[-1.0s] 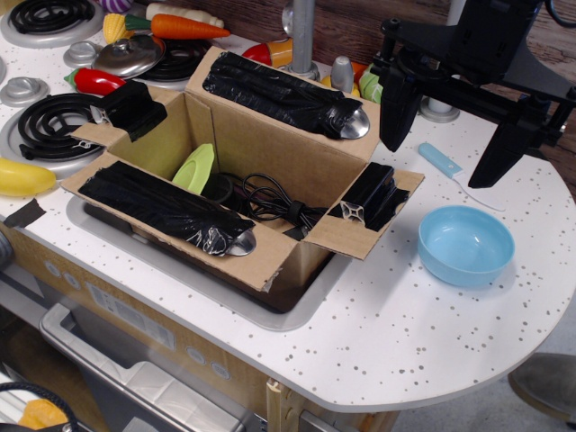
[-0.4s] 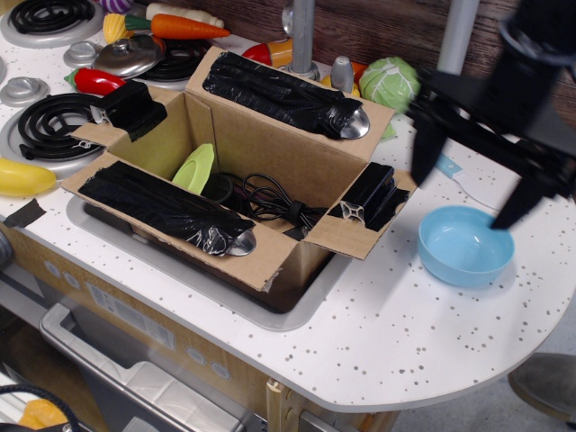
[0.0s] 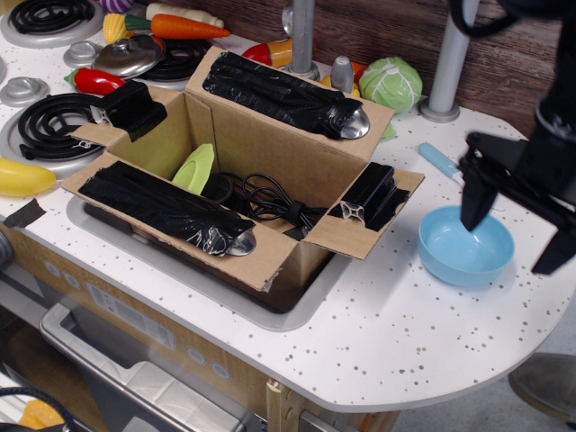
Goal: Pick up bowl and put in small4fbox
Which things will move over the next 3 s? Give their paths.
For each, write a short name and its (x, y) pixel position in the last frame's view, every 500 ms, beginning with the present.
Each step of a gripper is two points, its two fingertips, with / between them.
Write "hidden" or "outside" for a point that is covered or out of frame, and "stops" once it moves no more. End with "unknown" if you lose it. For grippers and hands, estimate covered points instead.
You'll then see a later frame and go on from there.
light blue bowl: (465, 246) (466, 246) (468, 247) (484, 175) (394, 63) (317, 112) (286, 230)
black robot gripper: (469, 229)/(538, 273) (478, 254)/(529, 293) (484, 272)/(499, 297) (513, 196)/(524, 227) (429, 78)/(428, 112) (338, 83)/(350, 113) (280, 78)/(315, 122)

